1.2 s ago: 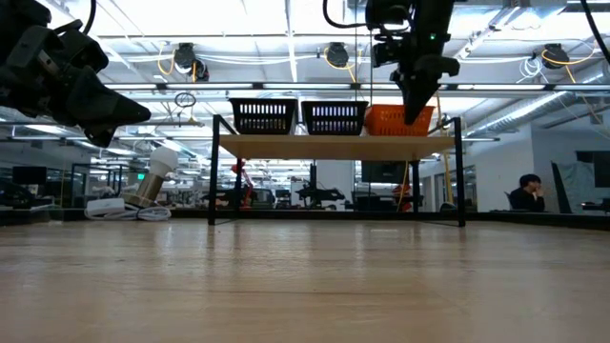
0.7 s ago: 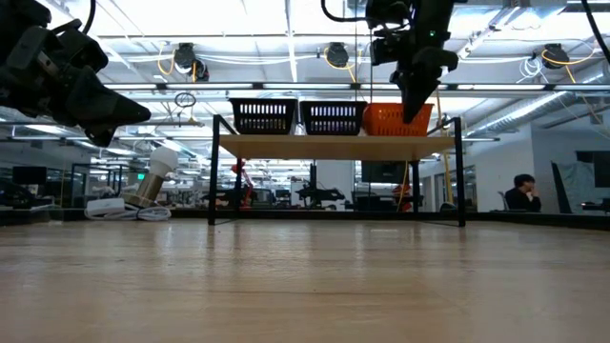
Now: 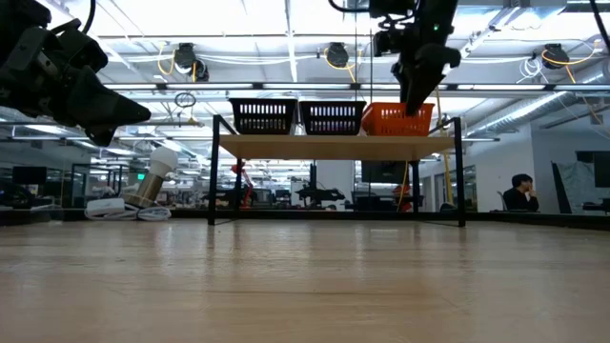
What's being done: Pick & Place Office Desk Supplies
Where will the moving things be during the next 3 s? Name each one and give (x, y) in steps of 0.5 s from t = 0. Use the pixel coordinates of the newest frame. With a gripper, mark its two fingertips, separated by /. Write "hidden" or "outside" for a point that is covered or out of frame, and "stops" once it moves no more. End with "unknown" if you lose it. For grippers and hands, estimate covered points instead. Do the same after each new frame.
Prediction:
robot's left gripper: (148, 118)/(146, 116) (146, 118)/(145, 116) (155, 123)/(155, 122) (160, 60)/(159, 59) (143, 40)/(143, 40) (136, 59)/(136, 59) (136, 78)/(136, 78)
robot's right gripper: (407, 125)/(403, 124) (406, 69)/(403, 72) outside (450, 30)/(450, 30) (458, 58)/(458, 58) (454, 73)/(454, 73) (454, 81)/(454, 81)

